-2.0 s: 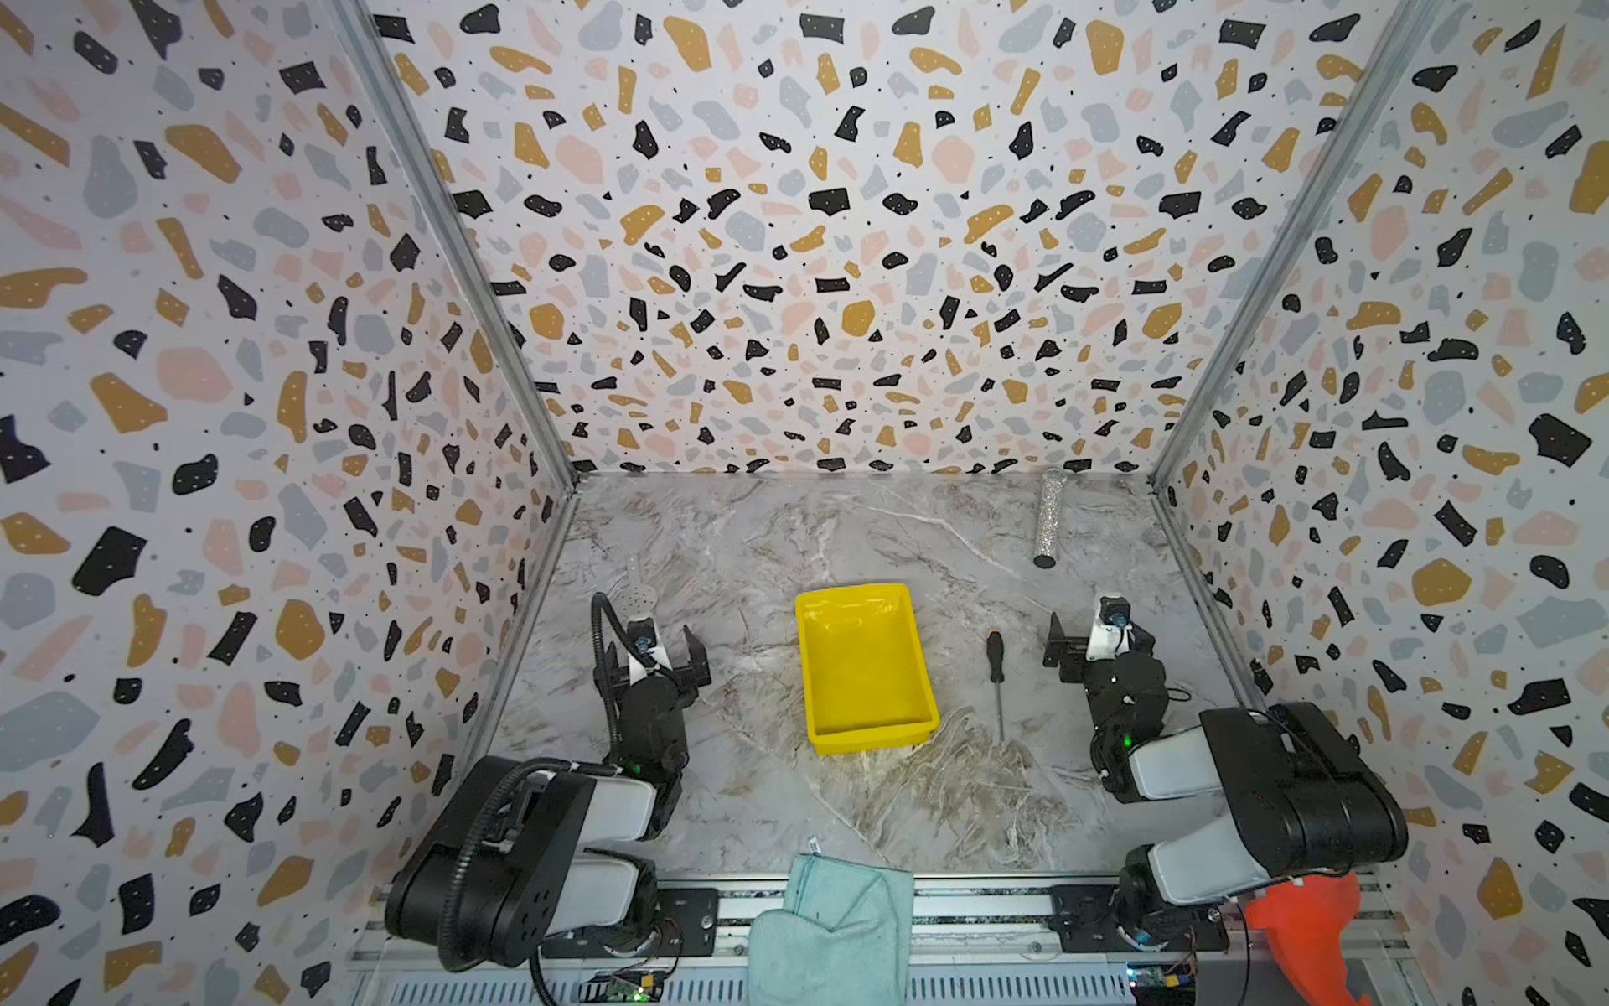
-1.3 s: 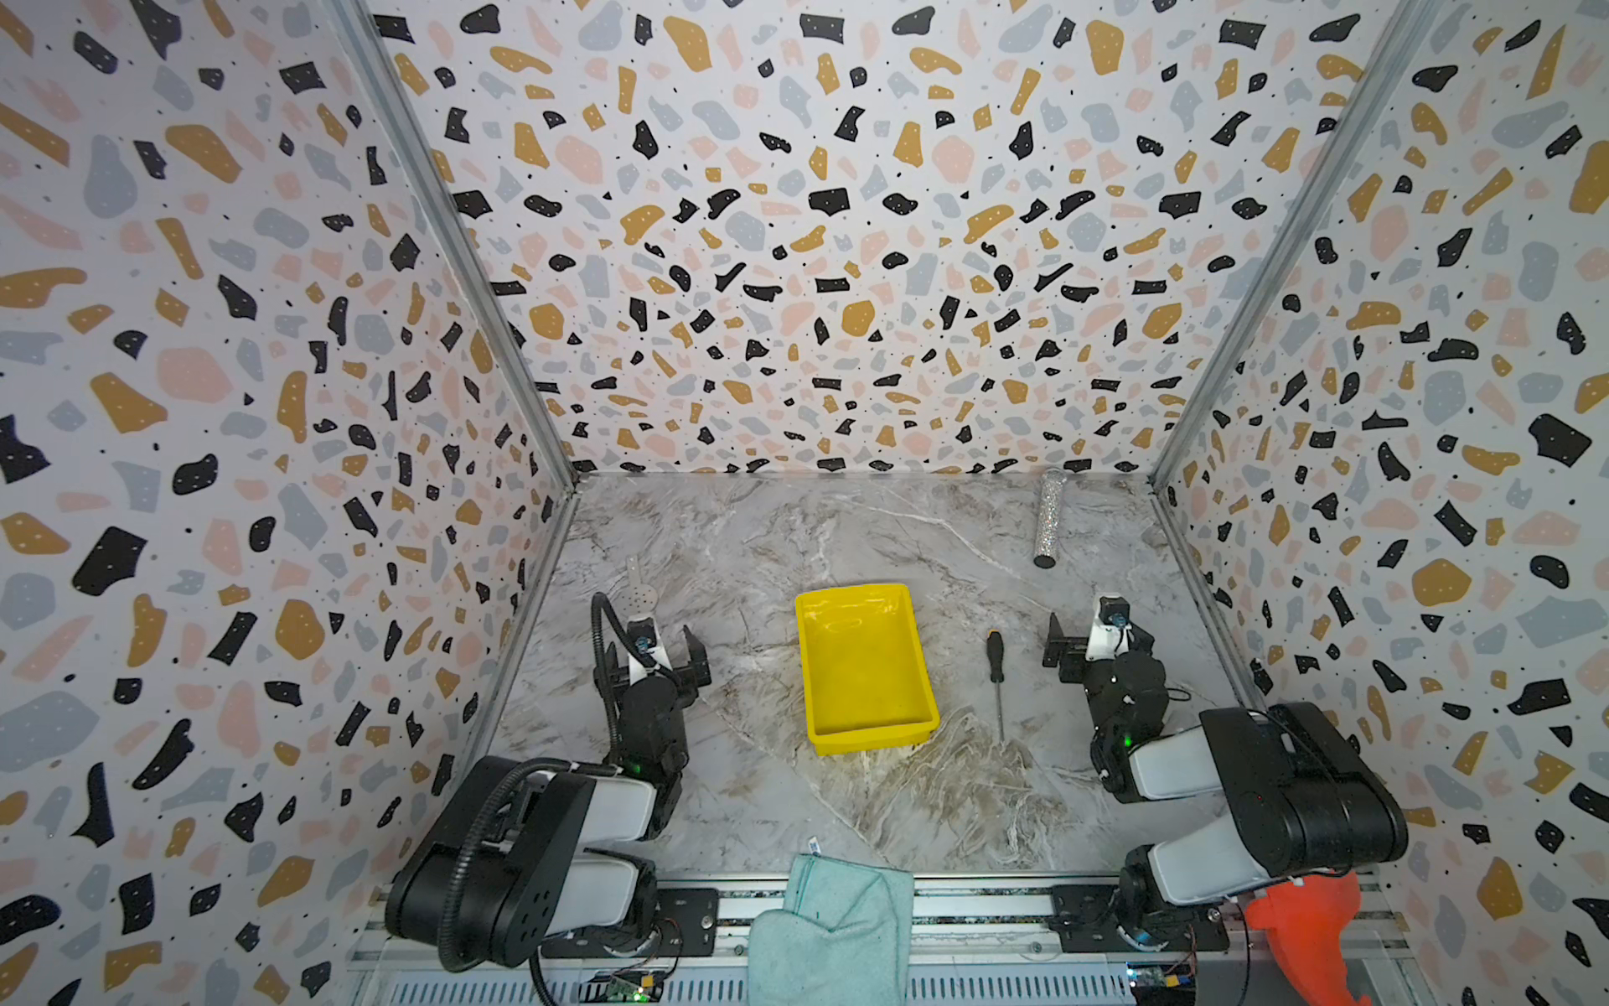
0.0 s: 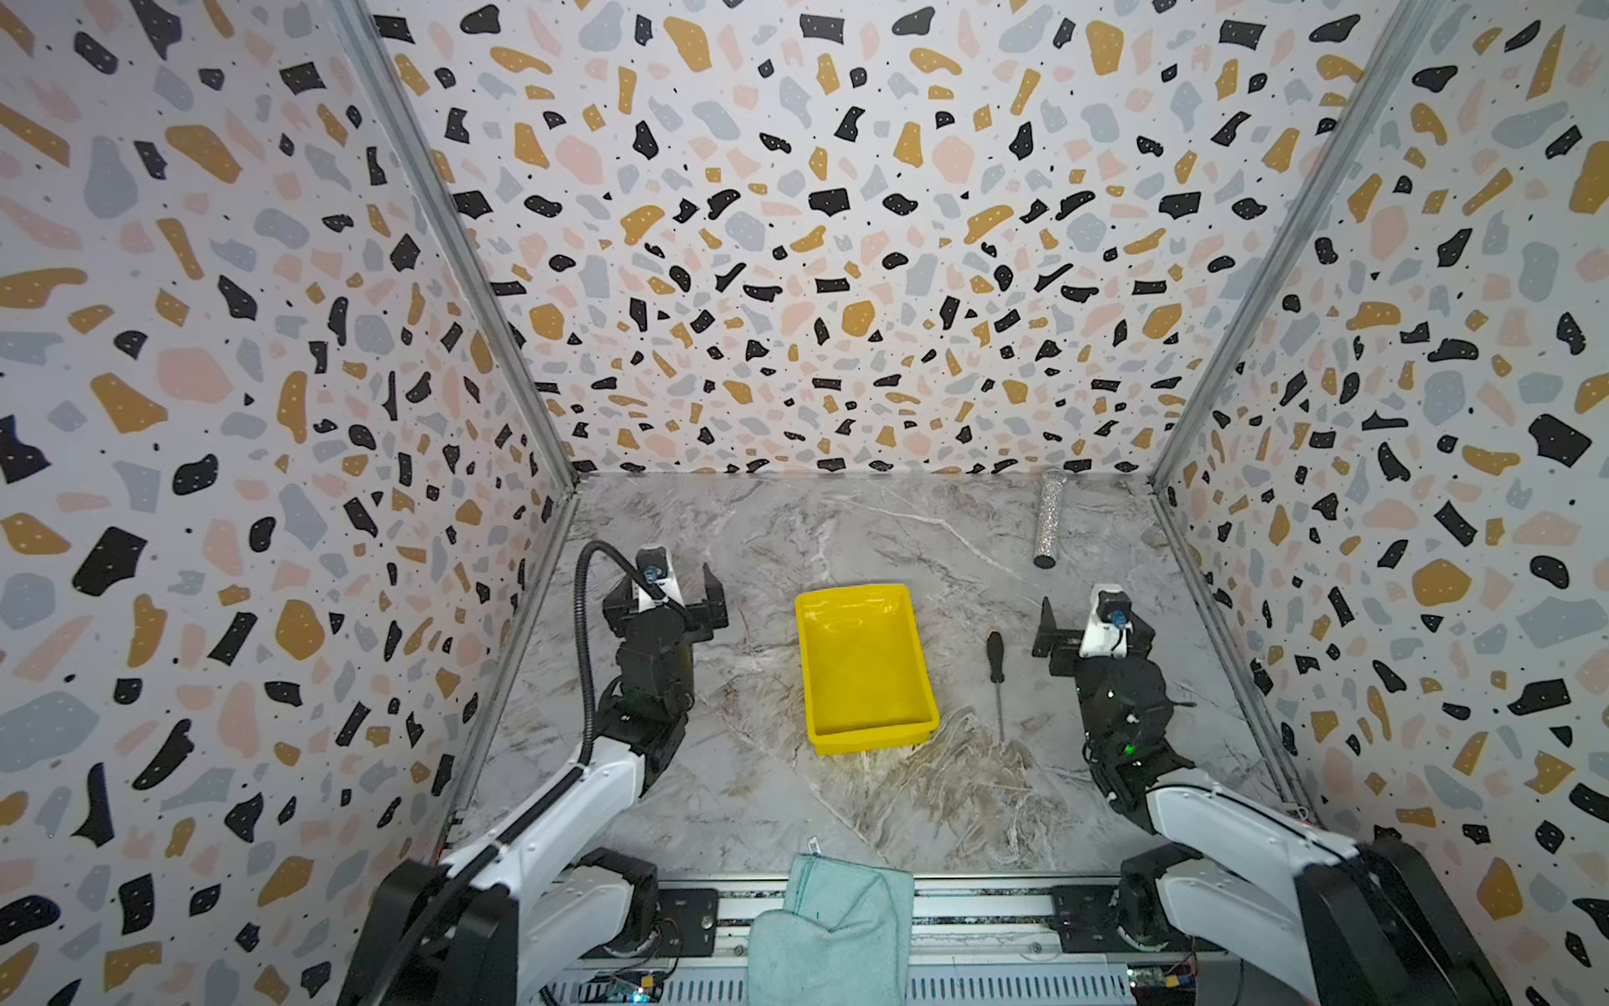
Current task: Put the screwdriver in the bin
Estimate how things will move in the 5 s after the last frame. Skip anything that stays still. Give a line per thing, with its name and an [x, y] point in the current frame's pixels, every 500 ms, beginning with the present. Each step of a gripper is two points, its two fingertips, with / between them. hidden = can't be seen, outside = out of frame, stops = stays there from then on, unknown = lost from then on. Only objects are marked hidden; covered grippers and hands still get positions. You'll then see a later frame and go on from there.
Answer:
black-handled screwdriver: [998, 679] [998, 679] [998, 679] [998, 679] [998, 679] [998, 679] [1000, 681] [969, 655] [863, 656] [836, 663] [837, 671]
left gripper: [623, 573]/[707, 563] [611, 679]/[696, 646] [601, 707]/[679, 660] stops
right gripper: [1046, 599]/[1126, 606] [1051, 672]/[1119, 684] [1009, 673]/[1069, 680] [990, 637]/[1031, 637] [988, 663]/[1018, 662] [986, 672]/[1015, 669] [988, 672]/[1009, 671] [958, 641]/[978, 641] [853, 641]/[873, 641] [828, 646]/[846, 646] [829, 653]/[847, 653]

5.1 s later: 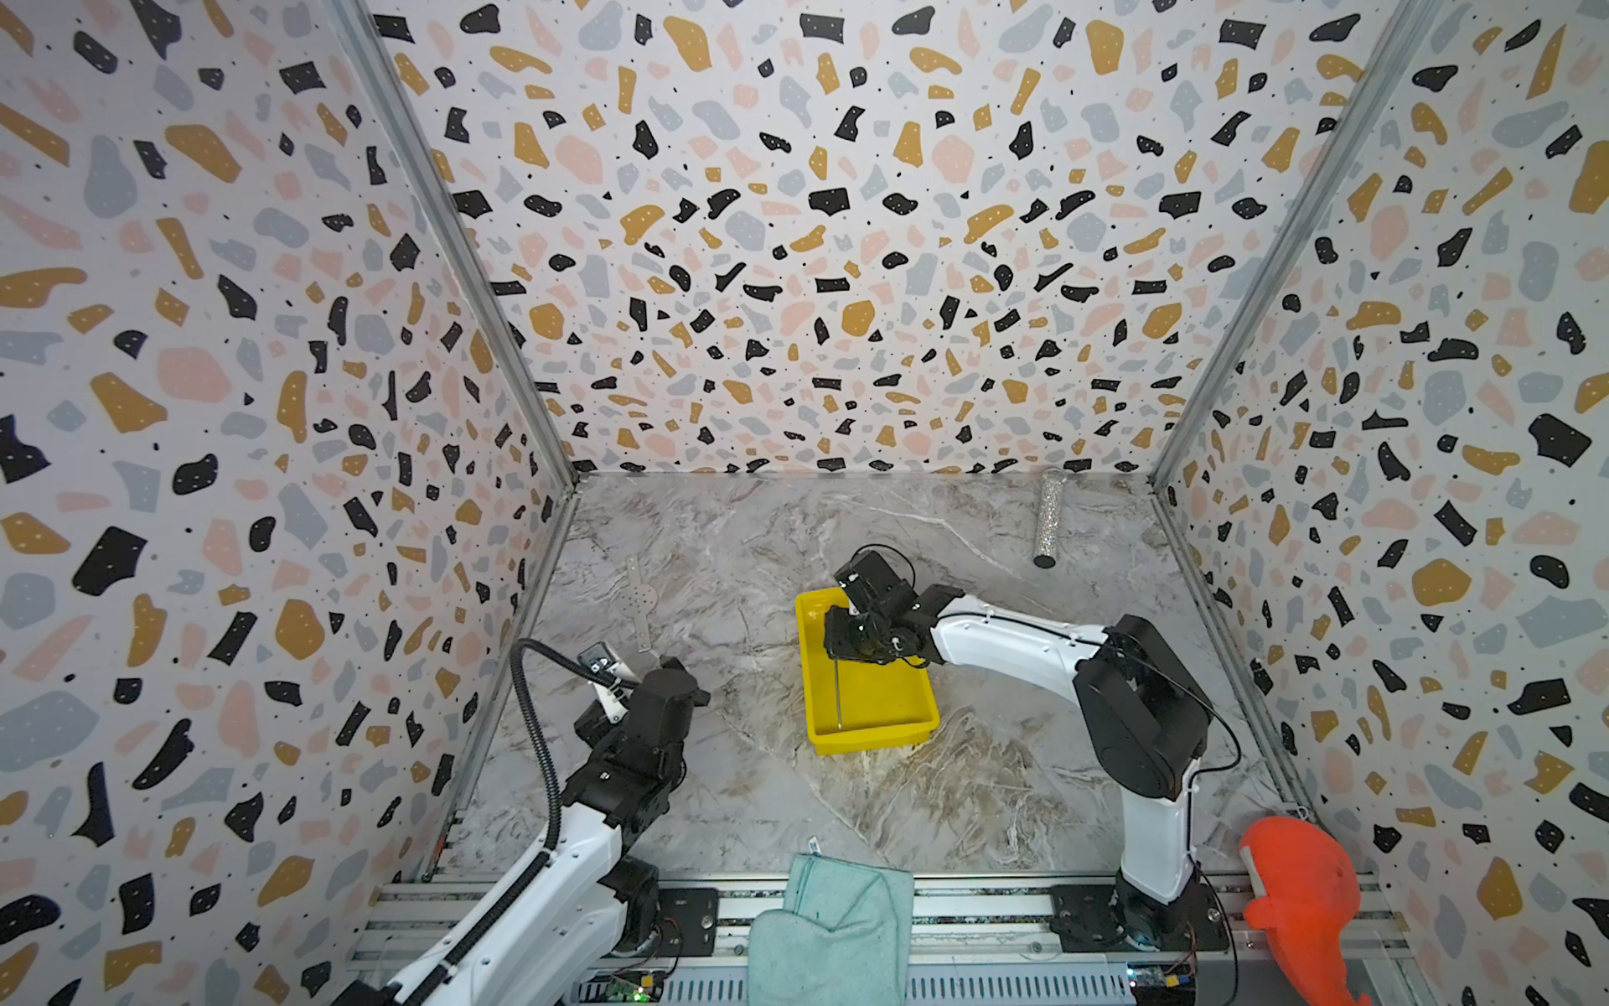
left gripper: [601, 712]/[676, 661] [601, 712]/[678, 661] [605, 712]/[681, 661] [608, 712]/[683, 661] [608, 712]/[684, 661] [608, 712]/[684, 661] [608, 705]/[684, 656] [608, 684]/[686, 641] [603, 639]/[674, 616] [613, 634]/[684, 626] [611, 636]/[684, 628]
right gripper: [830, 654]/[847, 654] [838, 628]/[865, 632] [932, 656]/[971, 658] [1004, 614]/[1063, 615] [1070, 602]/[1139, 614] [1062, 613]/[1132, 623] stops

